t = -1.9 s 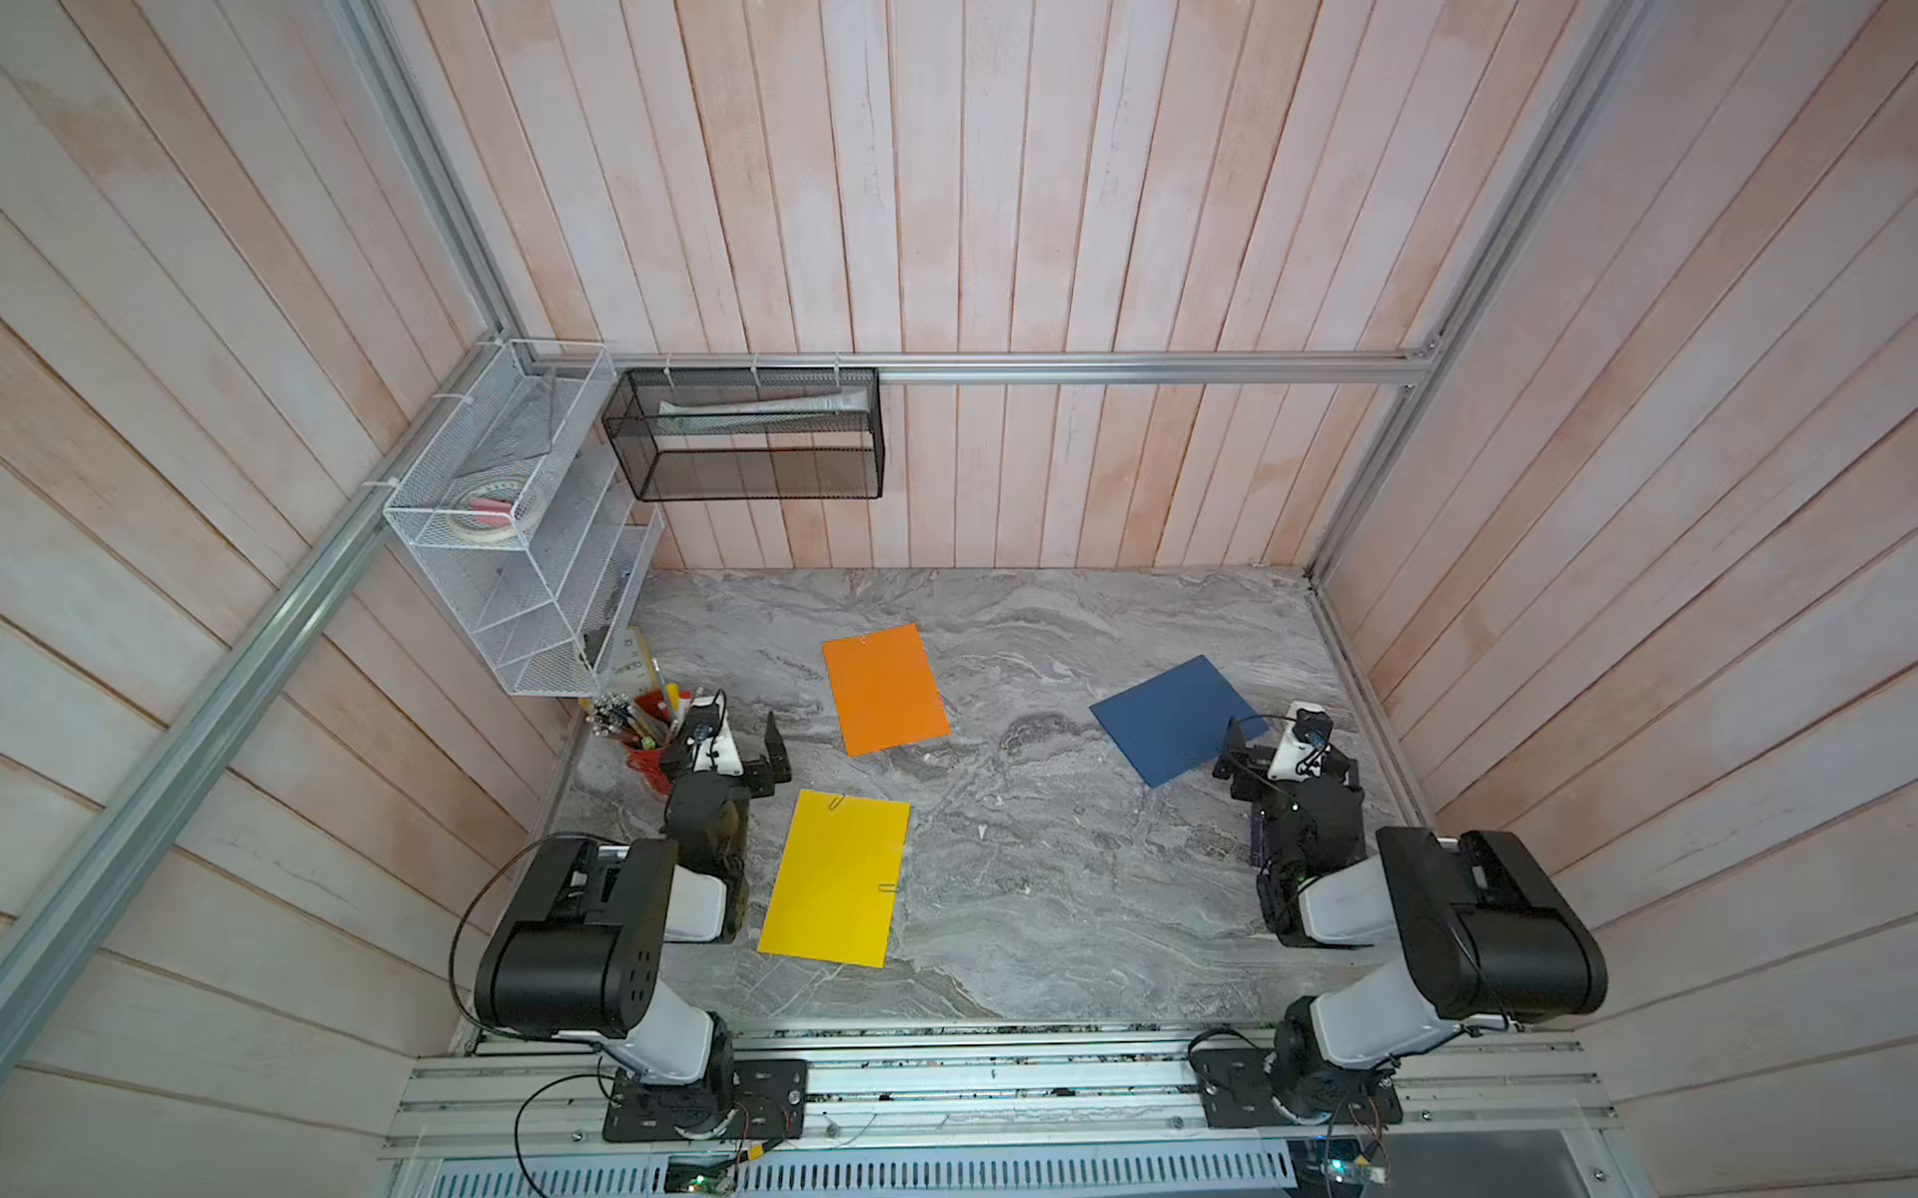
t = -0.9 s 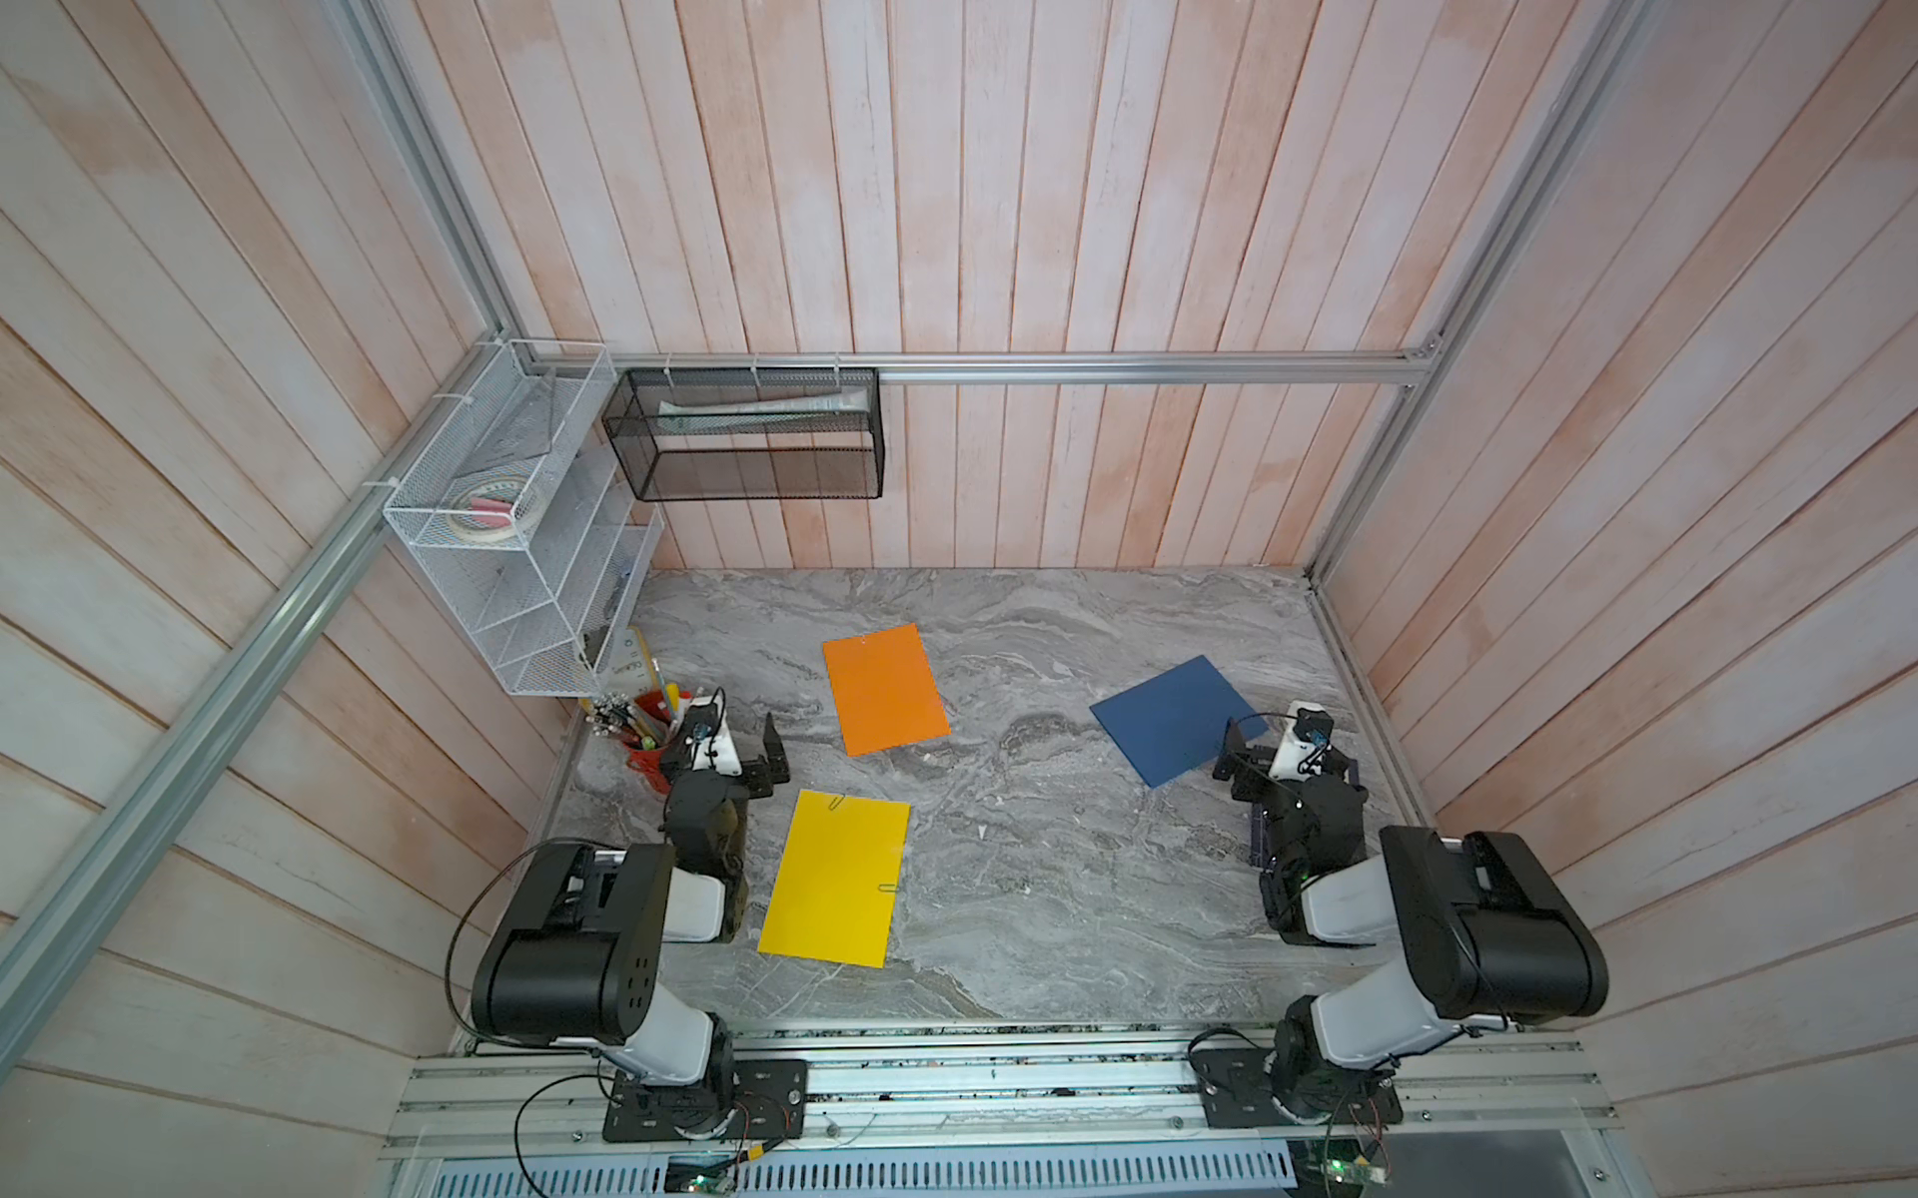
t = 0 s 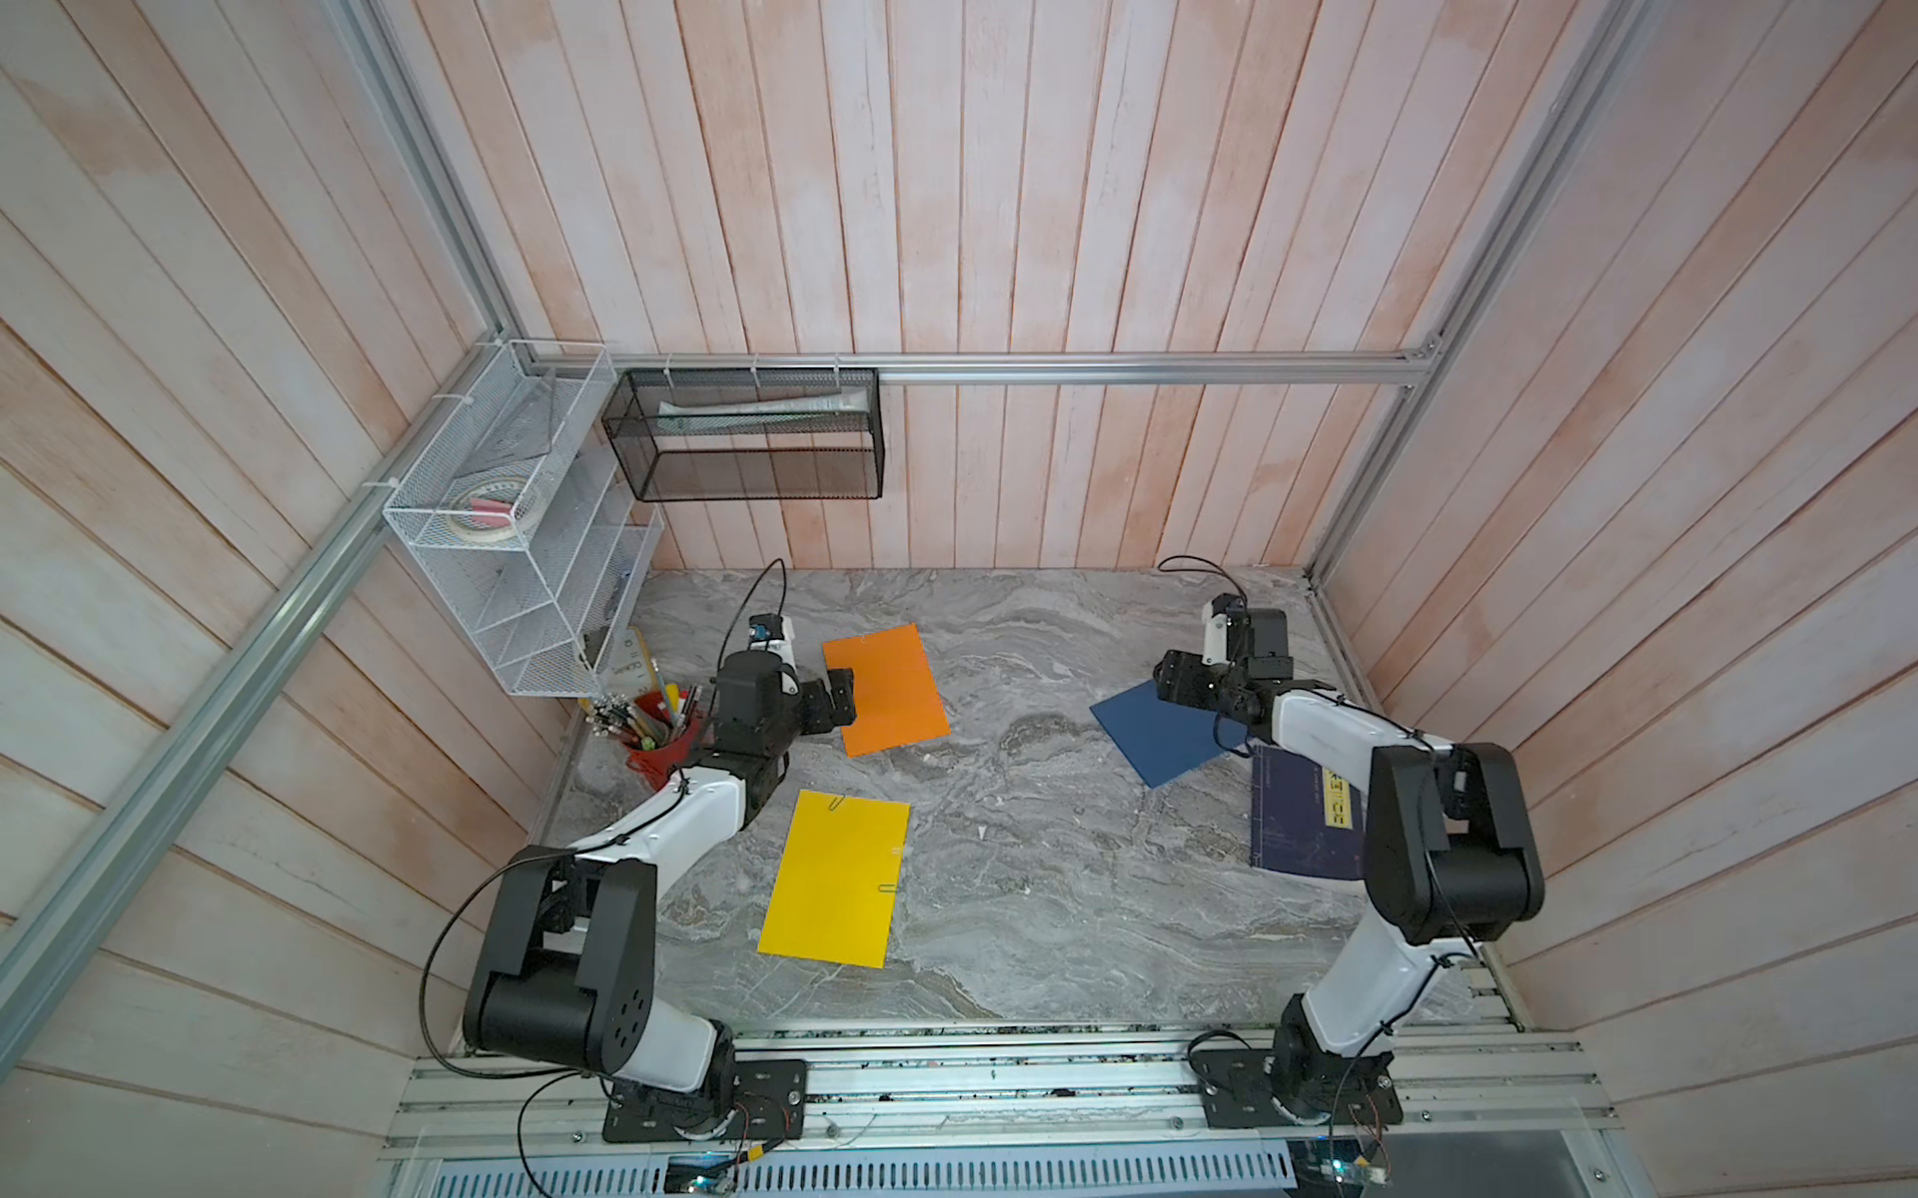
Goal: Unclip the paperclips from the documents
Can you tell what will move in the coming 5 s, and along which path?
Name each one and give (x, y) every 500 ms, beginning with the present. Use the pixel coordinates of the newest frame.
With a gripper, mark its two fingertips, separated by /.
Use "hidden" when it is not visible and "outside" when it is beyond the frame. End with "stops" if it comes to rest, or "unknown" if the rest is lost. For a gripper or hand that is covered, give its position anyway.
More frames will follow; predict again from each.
blue paper document: (1178, 719) (1167, 722) (1157, 725) (1107, 780) (1061, 833) (1064, 833) (1064, 833) (1043, 833) stops
robot's left gripper: (785, 682)/(850, 674) (819, 701)/(880, 692) (825, 705)/(885, 694) (825, 716)/(884, 700) (835, 731)/(892, 715) (878, 746)/(935, 738) (920, 773)/(976, 772) (933, 784)/(989, 783) (940, 796)/(997, 793) (956, 792)/(998, 787) (961, 795)/(999, 789)
robot's right gripper: (1156, 670)/(1202, 679) (1131, 696)/(1166, 700) (1105, 710)/(1141, 708) (1064, 765)/(1098, 754) (1013, 845)/(1043, 822) (1048, 792)/(1088, 778) (1091, 831)/(1131, 833) (1063, 826)/(1100, 825) (1071, 801)/(1106, 804) stops

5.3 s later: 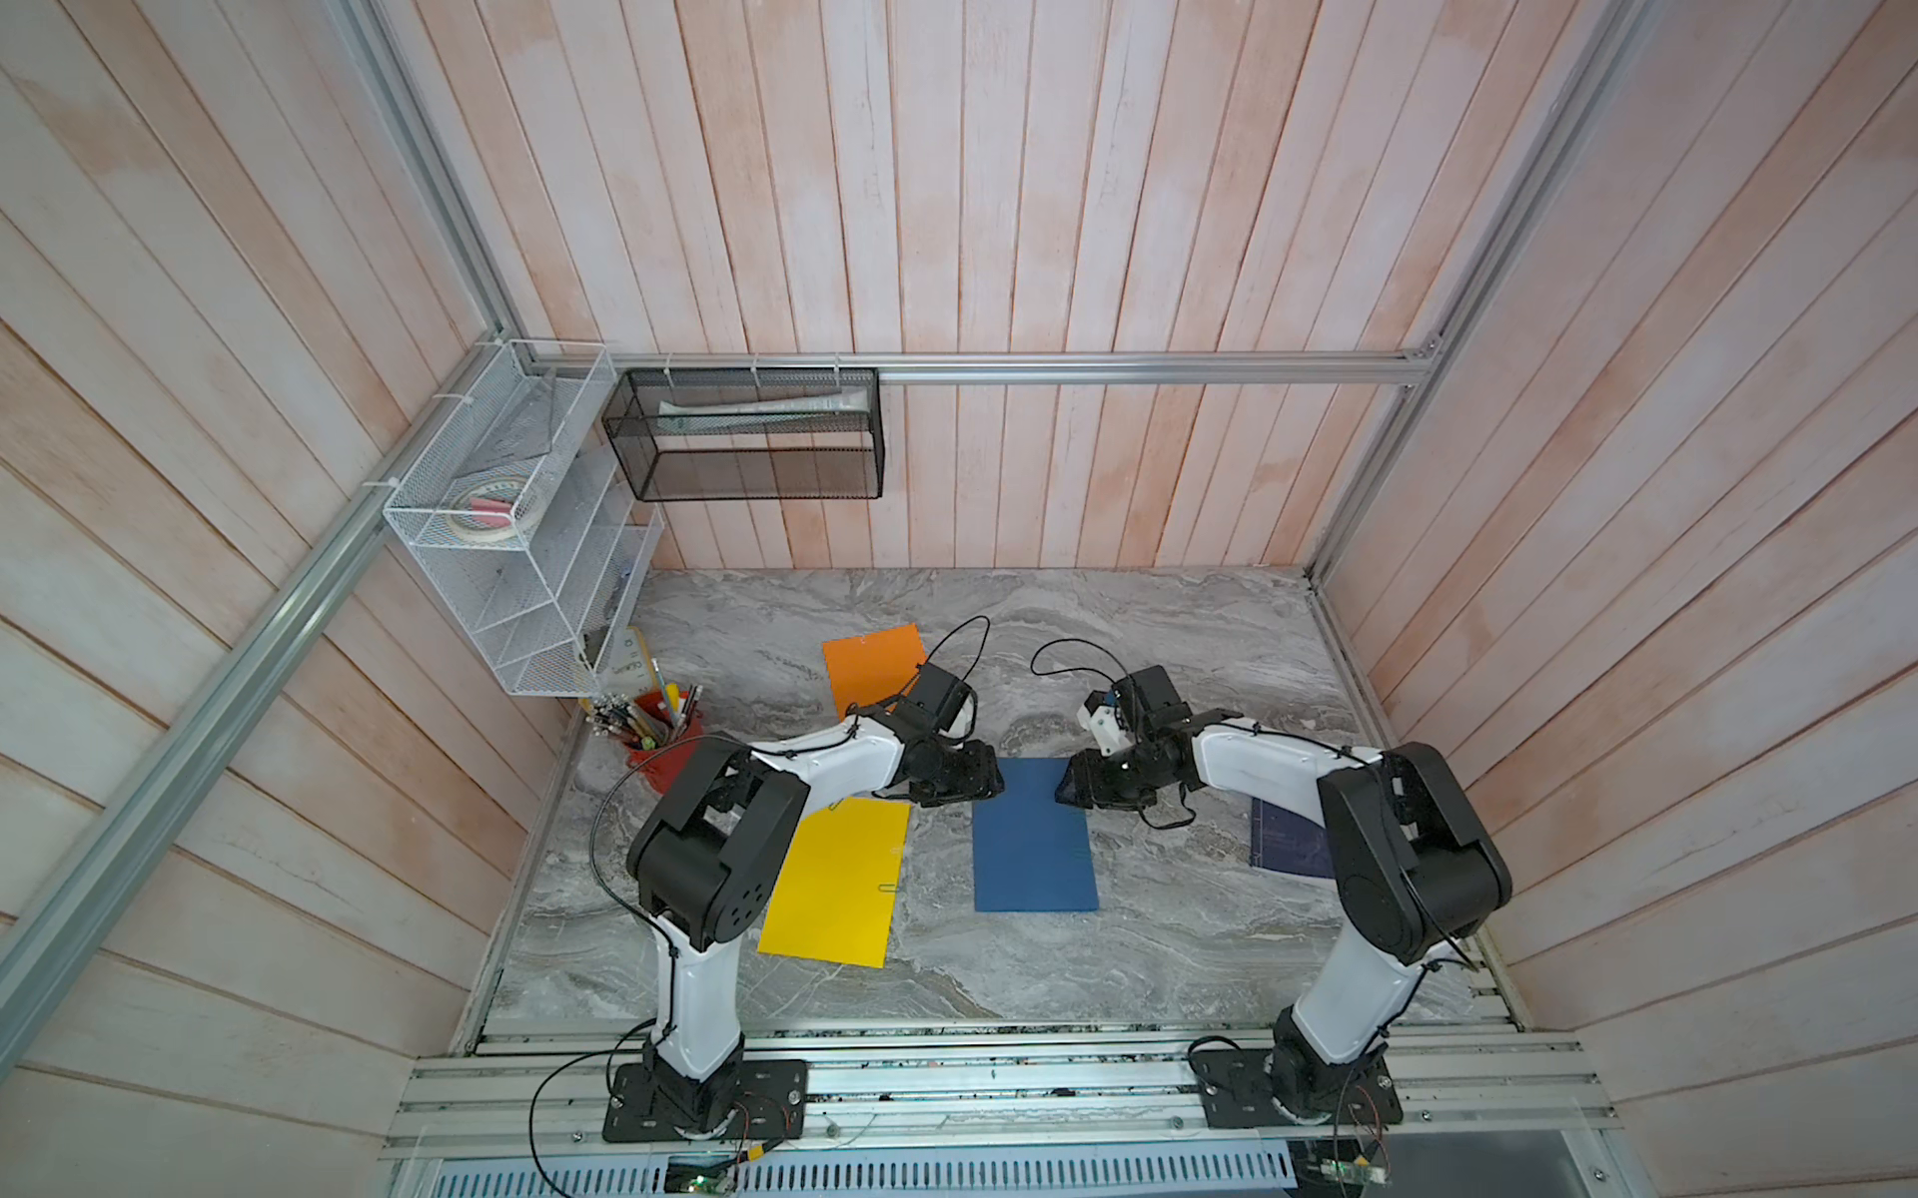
robot's left gripper: (965, 793)/(1002, 787) (969, 794)/(1006, 789) (972, 795)/(1010, 789) (976, 795)/(1014, 789) (979, 796)/(1016, 789) (975, 803)/(1012, 795) (965, 821)/(1003, 813) (979, 836)/(1015, 828) stops
robot's right gripper: (1057, 797)/(1086, 799) (1055, 797)/(1085, 798) (1048, 798)/(1081, 799) (1037, 798)/(1072, 800) (1028, 801)/(1063, 802) (1052, 801)/(1093, 804) (1062, 828)/(1099, 833) (1050, 836)/(1087, 840) (1031, 833)/(1075, 838) (1020, 834)/(1060, 840) (1026, 839)/(1052, 845)

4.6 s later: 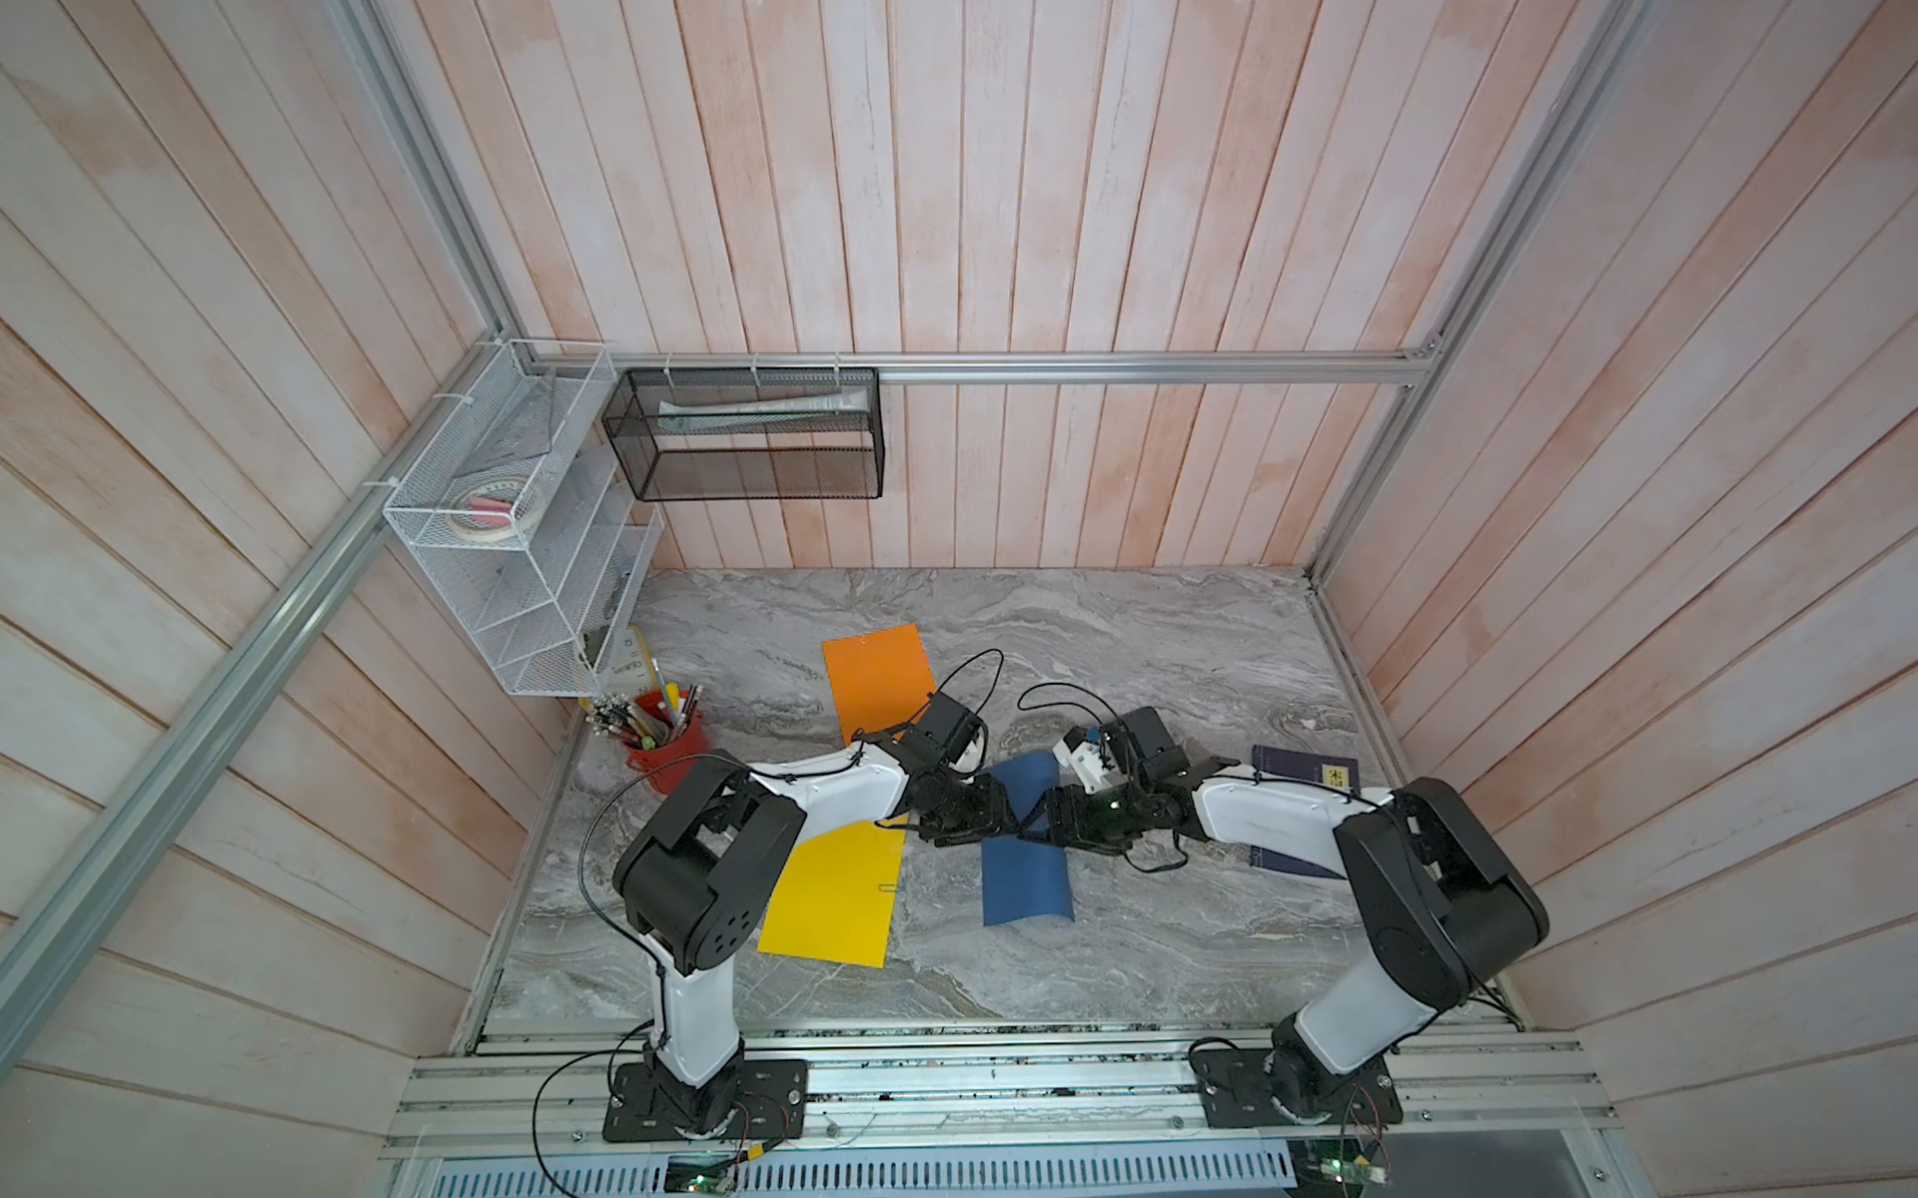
blue paper document: (1025, 836) (1027, 838) (1038, 827) (1040, 795) (1037, 791) (1028, 800) (1022, 809) (1022, 806) (1019, 809) (1008, 802) (1000, 796)
robot's left gripper: (982, 837)/(1017, 830) (983, 837)/(1017, 830) (974, 834)/(1008, 827) (974, 771)/(1010, 762) (993, 751)/(1024, 745) (1002, 746)/(1024, 741) (1007, 744)/(1020, 741) (1012, 743)/(1015, 743) stops
robot's right gripper: (1019, 834)/(1057, 841) (1028, 841)/(1051, 845) (1037, 834)/(1049, 837) (1050, 793)/(1059, 795) (1042, 792)/(1048, 794) (1036, 804)/(1041, 807) (1029, 813)/(1034, 816) (1027, 810)/(1033, 812) (1025, 811)/(1033, 814) (1046, 790)/(1067, 792) (1082, 764)/(1111, 759)

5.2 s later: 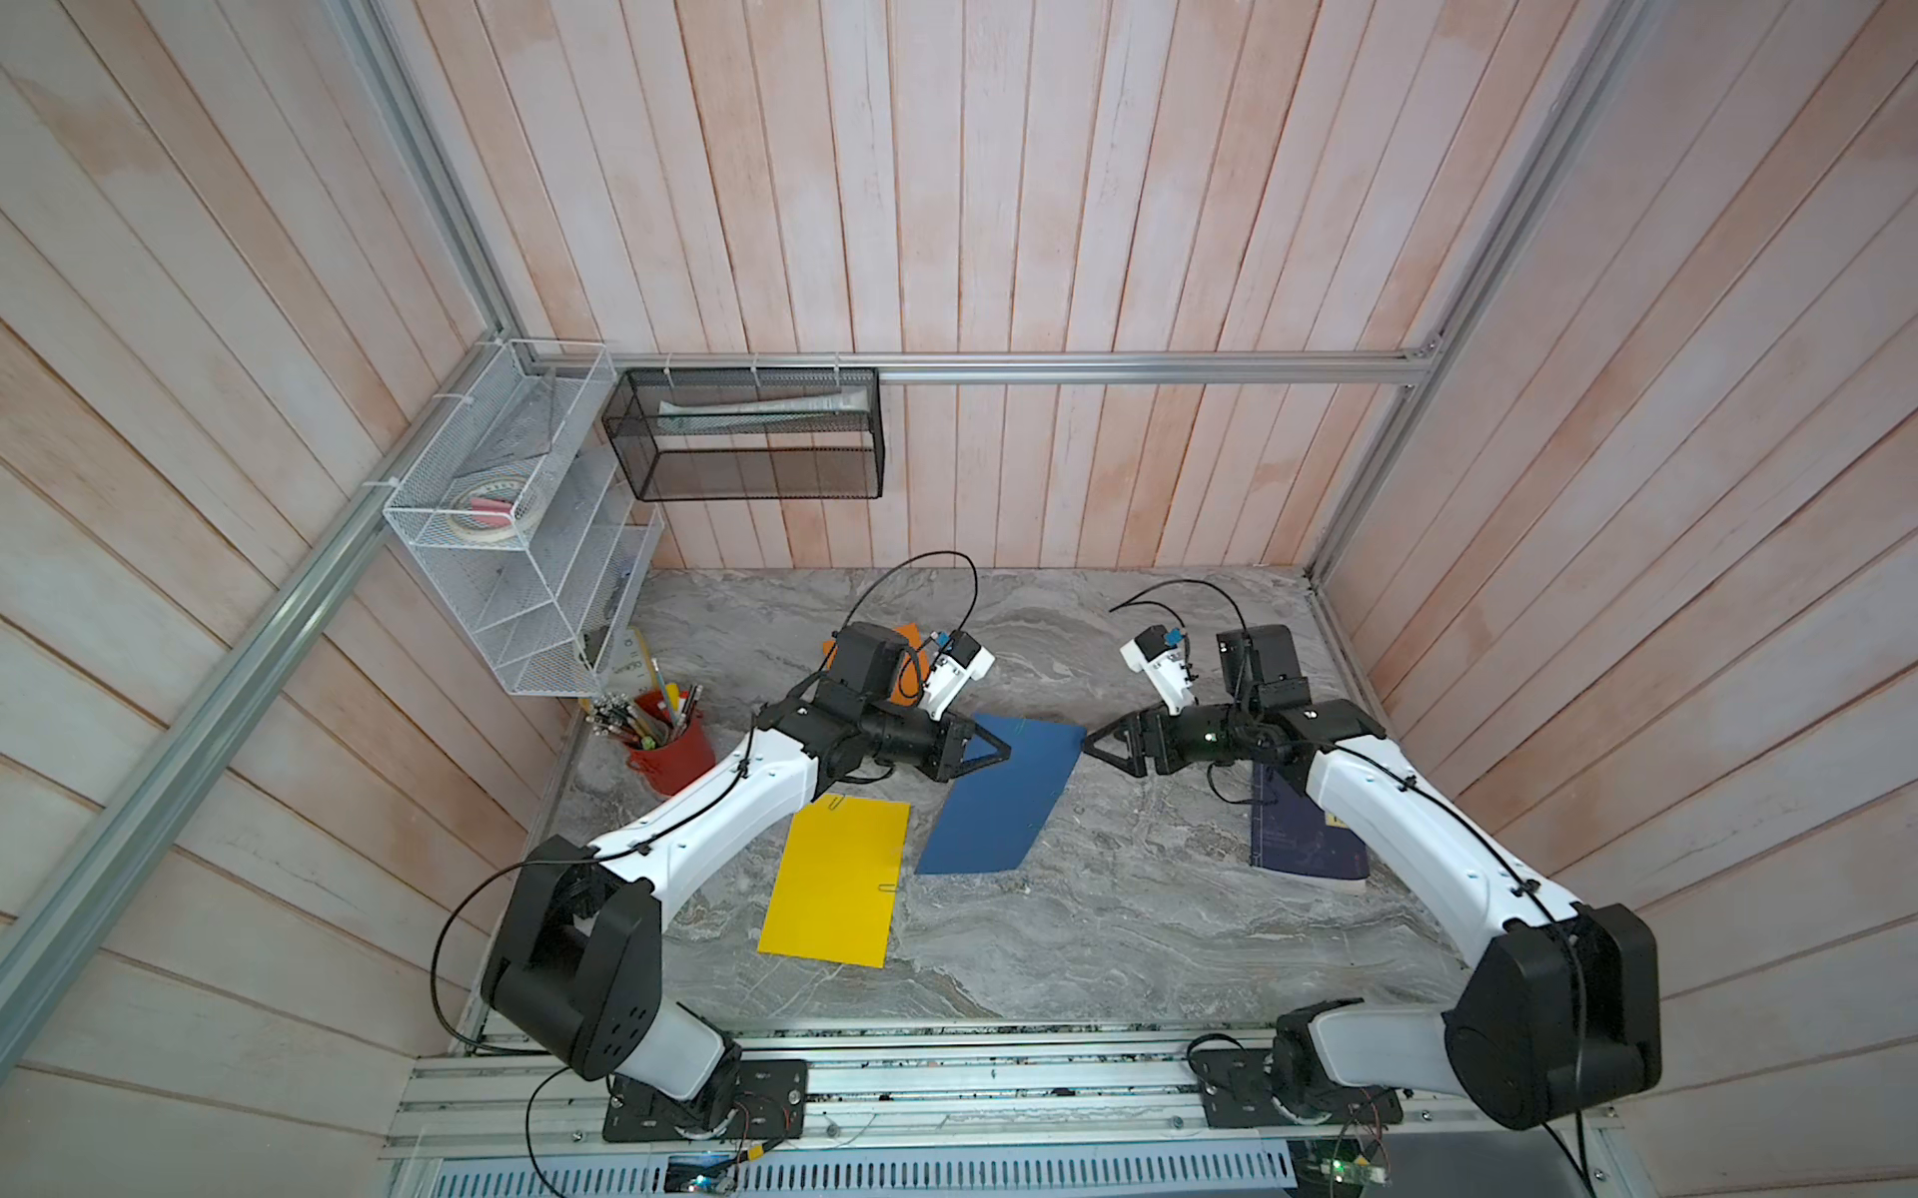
robot's right gripper: (1084, 744)/(1113, 733) (1054, 727)/(1073, 698) (1013, 742)/(1023, 710) (1008, 751)/(1012, 724) (1008, 750)/(1010, 728) (1005, 754)/(1005, 738) stops

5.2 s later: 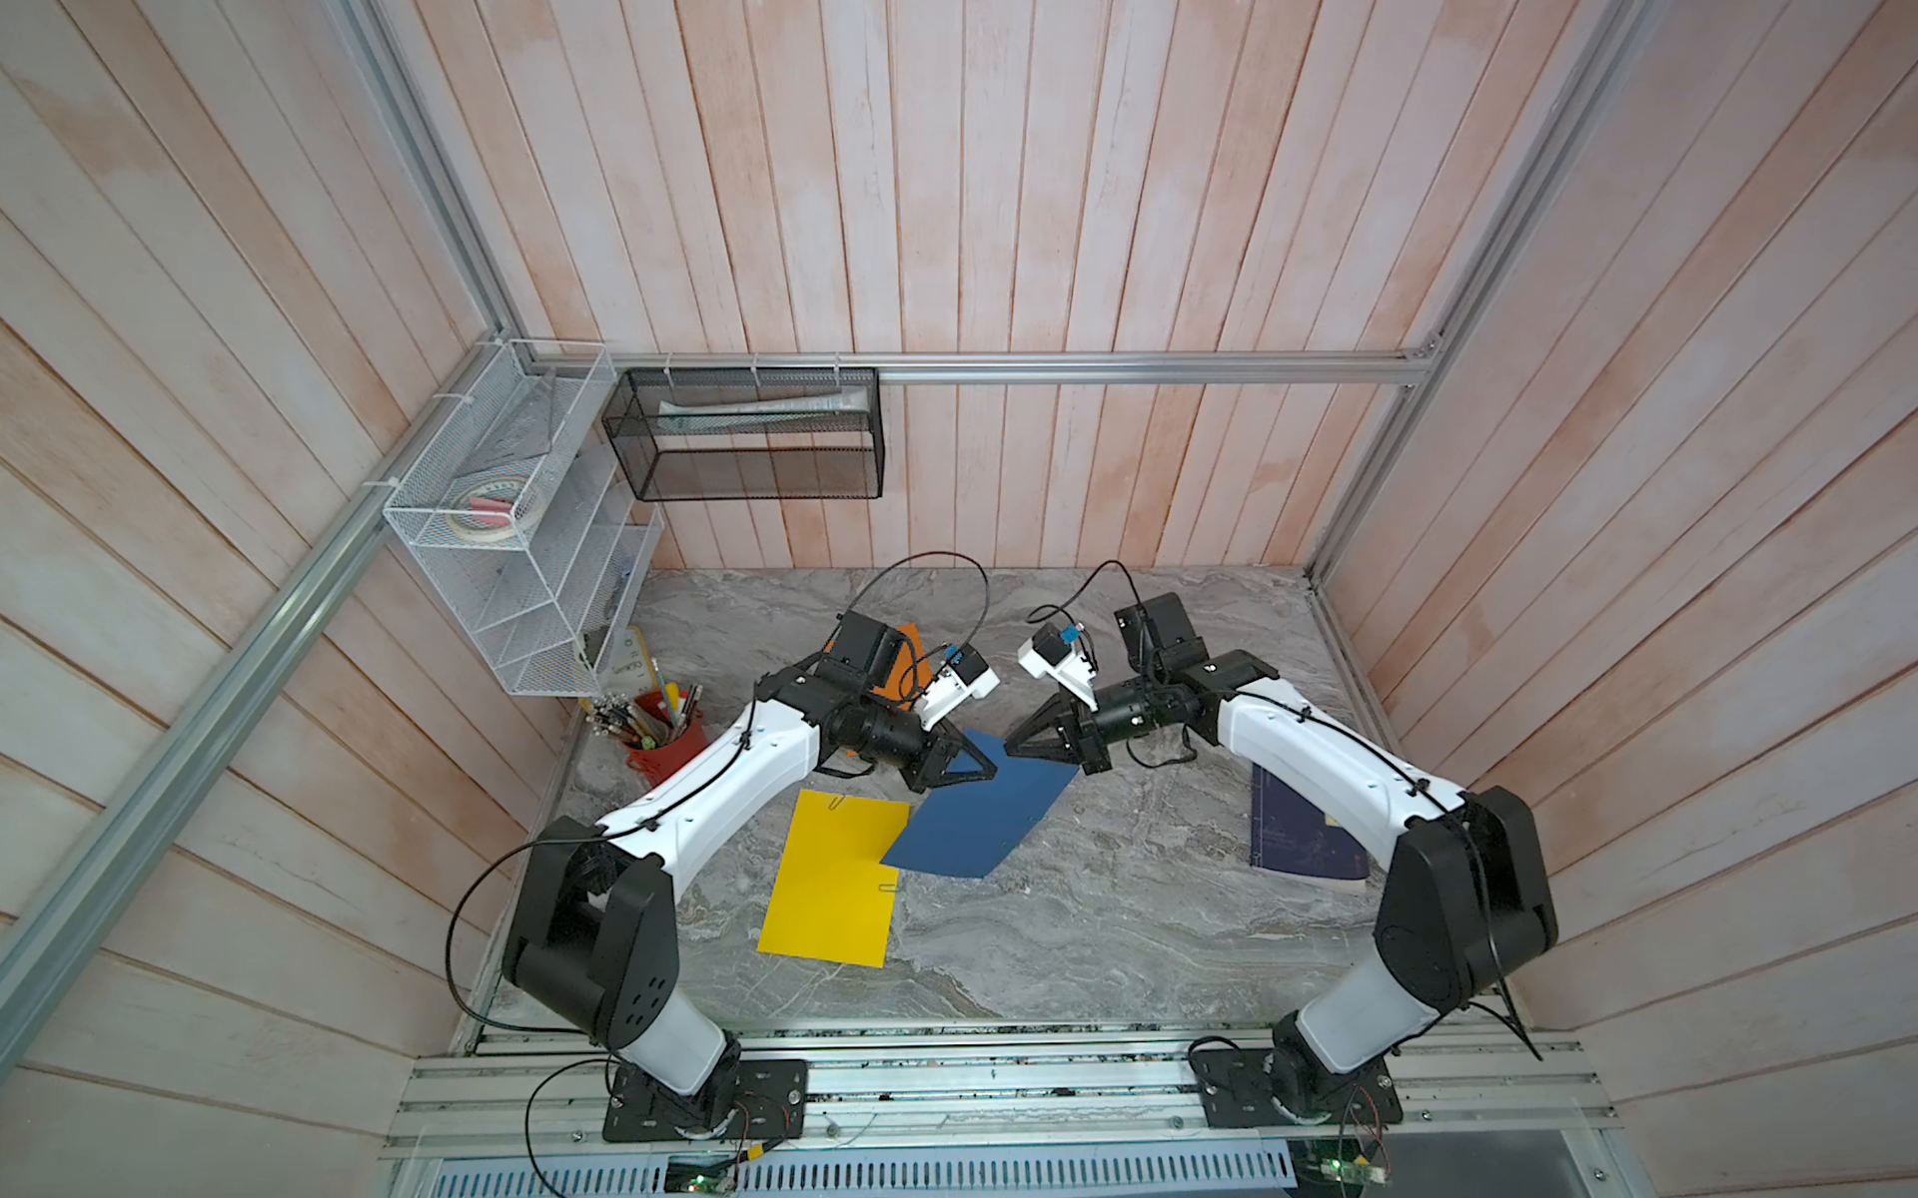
blue paper document: (980, 803) (980, 807) (978, 807) (977, 806) (982, 803) (989, 798) (989, 794) (989, 791) (991, 783) (999, 771) (1006, 763)
robot's left gripper: (992, 773)/(992, 774) (992, 774)/(992, 774) (991, 775)/(992, 775) (990, 775)/(991, 775) (995, 764)/(996, 765) (1002, 763)/(1002, 763) (1001, 759)/(1001, 759) (1000, 758)/(1000, 758) (1002, 749)/(1002, 749) (998, 733)/(998, 733) (1007, 724)/(1007, 724)
robot's right gripper: (1007, 748)/(1007, 747) (1010, 745)/(1010, 742) (1013, 741)/(1013, 739) (1040, 719)/(1040, 718) (1129, 706)/(1130, 706) (1175, 756)/(1177, 757) (1183, 802)/(1185, 804) (1183, 801)/(1199, 811) (1175, 782)/(1198, 791) (1097, 749)/(1115, 736) (1066, 750)/(1072, 727)

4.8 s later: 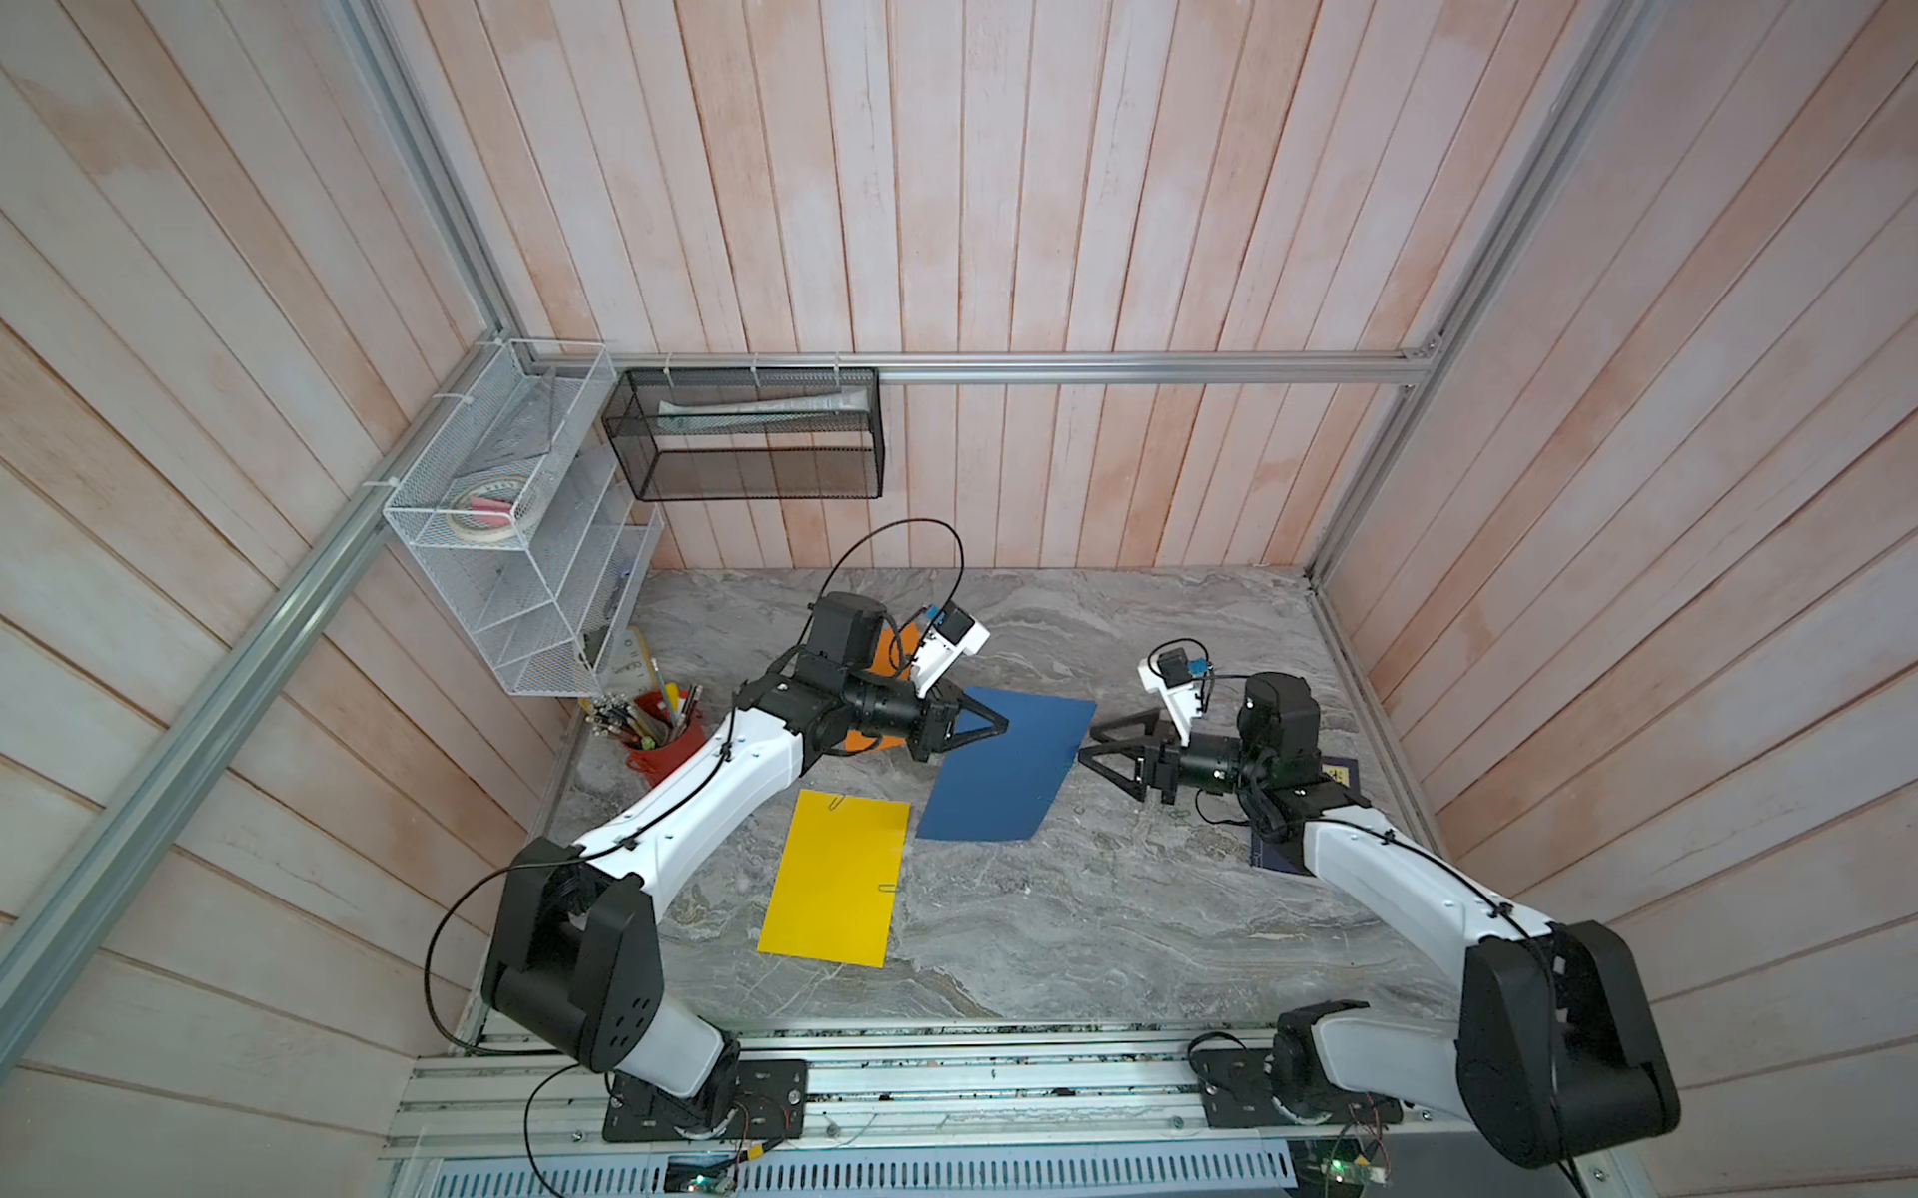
robot's right gripper: (1080, 753)/(1090, 733) (1060, 743)/(1059, 728) (1059, 735)/(1059, 734) (1067, 722)/(1066, 722) (1068, 714)/(1068, 714) (1068, 719)/(1068, 718) (1069, 733)/(1067, 718) (1065, 757)/(1063, 743) stops

